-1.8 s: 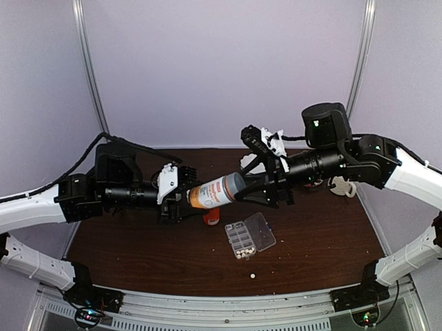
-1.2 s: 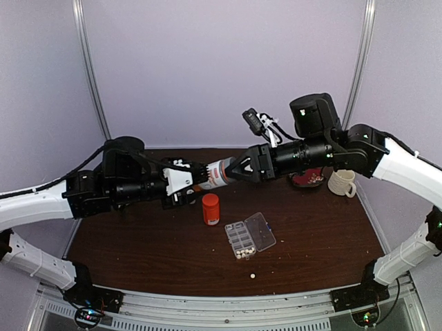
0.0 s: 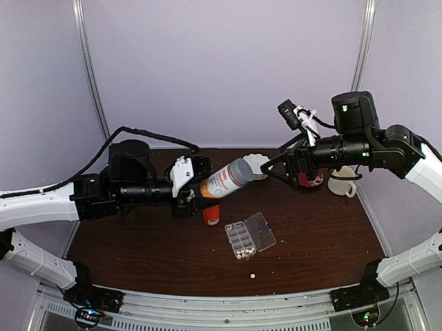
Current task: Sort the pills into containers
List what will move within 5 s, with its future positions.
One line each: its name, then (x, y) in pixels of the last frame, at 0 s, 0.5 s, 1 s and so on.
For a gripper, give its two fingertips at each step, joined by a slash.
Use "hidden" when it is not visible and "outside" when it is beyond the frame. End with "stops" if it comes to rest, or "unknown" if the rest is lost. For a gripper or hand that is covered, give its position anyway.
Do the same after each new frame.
white and orange pill bottle with grey cap: (227, 179) (225, 196) (225, 198) (225, 200) (221, 198) (210, 190) (209, 181) (210, 177) (211, 179) (212, 193) (214, 204)
robot's left gripper: (215, 179)/(220, 200) (215, 197)/(216, 217) (215, 201)/(215, 221) (215, 201)/(215, 222) (215, 201)/(214, 221) (203, 192)/(206, 212) (196, 174)/(201, 195) (197, 171)/(203, 192) (197, 172)/(203, 193) (201, 194)/(204, 215) (202, 206)/(203, 227)
robot's right gripper: (262, 169)/(278, 151) (263, 202)/(258, 166) (251, 206)/(244, 173) (245, 210)/(237, 177) (243, 204)/(238, 183) (223, 191)/(227, 176) (220, 178)/(230, 171) (227, 173)/(236, 171) (241, 171)/(253, 166) (267, 206)/(269, 165) (241, 218)/(235, 177)

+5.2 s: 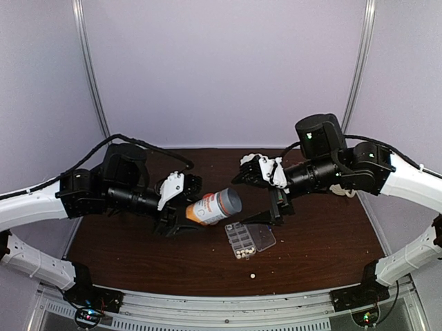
white and orange pill bottle with grey cap: (214, 207) (215, 207) (215, 208) (215, 208) (210, 205) (209, 192) (208, 190) (208, 189) (207, 192) stops
robot's left gripper: (203, 206)/(203, 227) (205, 205)/(205, 226) (205, 206)/(205, 227) (204, 207)/(205, 227) (201, 205)/(202, 225) (198, 191)/(202, 212) (196, 186)/(201, 207) (200, 189)/(204, 209) (199, 190)/(203, 210) stops
robot's right gripper: (241, 222)/(233, 183) (237, 220)/(231, 185) (236, 216)/(230, 186) (234, 213)/(230, 190) (225, 206)/(225, 186) (227, 203)/(237, 179) (222, 185)/(243, 175) (214, 182)/(233, 175) (212, 186)/(224, 182) (214, 190)/(227, 182) (218, 192)/(228, 186)

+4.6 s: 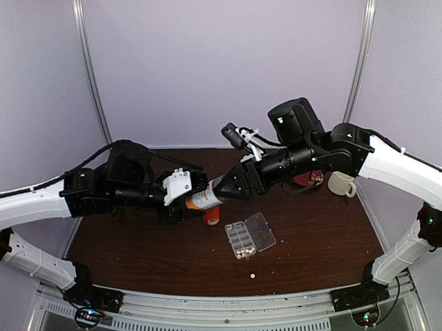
white and orange pill bottle with grey cap: (209, 193) (209, 195) (210, 195) (211, 193) (220, 195) (247, 202) (274, 209) (289, 213) hidden hidden hidden
robot's left gripper: (199, 191)/(203, 212) (198, 192)/(202, 213) (195, 188)/(198, 209) (201, 185)/(205, 206) (203, 181)/(209, 208) (185, 168)/(202, 201) (178, 172)/(197, 202) (182, 180)/(201, 210) (167, 169)/(191, 193) (155, 166)/(181, 186) (144, 165)/(172, 183)
robot's right gripper: (216, 192)/(228, 185) (217, 192)/(228, 187) (217, 194)/(227, 191) (216, 191)/(227, 190) (227, 188)/(236, 187) (286, 198)/(298, 193) (288, 210)/(302, 202) (285, 200)/(308, 183) (268, 223)/(288, 206) (249, 262)/(261, 251) (246, 277)/(255, 268)

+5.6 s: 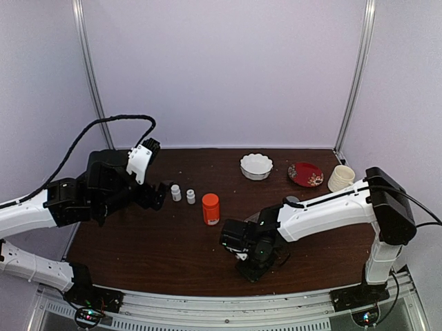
robot's left gripper: (143, 165)/(171, 183) (144, 166)/(172, 184) (144, 167)/(172, 184) (145, 167)/(173, 184) (145, 167)/(173, 184) (146, 168)/(173, 185) (146, 168)/(173, 185) (145, 167)/(173, 184) (145, 167)/(172, 184) (145, 168)/(173, 184) (153, 177)/(180, 191)
robot's right gripper: (248, 279)/(254, 273) (250, 278)/(254, 273) (251, 278)/(255, 274) (253, 277)/(257, 273) (251, 278)/(256, 272) (252, 278)/(256, 274) (254, 276)/(256, 273) (253, 247)/(255, 245) (253, 243)/(255, 240) (249, 246)/(255, 240) (260, 226)/(269, 219)

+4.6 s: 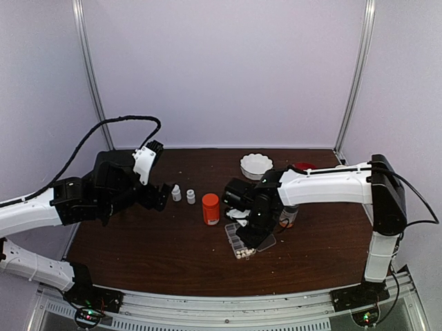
white and orange pill bottle with grey cap: (289, 213) (289, 213) (289, 213) (289, 213) (296, 200) (298, 192) stops
robot's left gripper: (145, 168)/(173, 185) (156, 181)/(183, 195) (181, 182)/(206, 198) (184, 182)/(209, 198) (183, 181)/(208, 197) (183, 181)/(208, 197) (184, 183)/(209, 199) (185, 183)/(209, 199) (191, 183)/(216, 198) (193, 187)/(218, 201) (200, 194)/(221, 205)
robot's right gripper: (249, 245)/(255, 240) (264, 215)/(277, 206) (279, 206)/(303, 192) (281, 205)/(298, 198) (288, 198)/(301, 193) (296, 175)/(309, 172) (293, 181)/(306, 178) (291, 178)/(312, 173) (299, 143)/(325, 143) (298, 156)/(323, 157) (296, 160)/(321, 160)

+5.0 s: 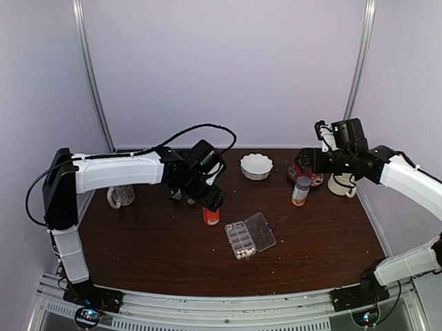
orange pill bottle: (211, 209) (211, 209) (211, 209) (211, 209) (211, 209) (211, 209) (209, 208) (212, 175) (219, 164) (228, 163) (230, 163)
robot's left gripper: (201, 193)/(221, 205) (200, 194)/(221, 205) (204, 195)/(219, 203) (203, 195)/(219, 203) (202, 195)/(220, 204) (202, 196)/(220, 205) (202, 198)/(215, 205) (196, 159)/(209, 165) (206, 151)/(215, 155) (210, 149)/(214, 153) (210, 151)/(213, 153)
robot's right gripper: (296, 160)/(321, 160) (293, 160)/(317, 160) (289, 164)/(314, 162) (285, 166)/(310, 163) (285, 167)/(310, 164) (285, 167)/(310, 164) (284, 167)/(309, 163) (264, 168)/(283, 158) (258, 167)/(272, 150) (256, 183)/(262, 155) (244, 184)/(250, 162)

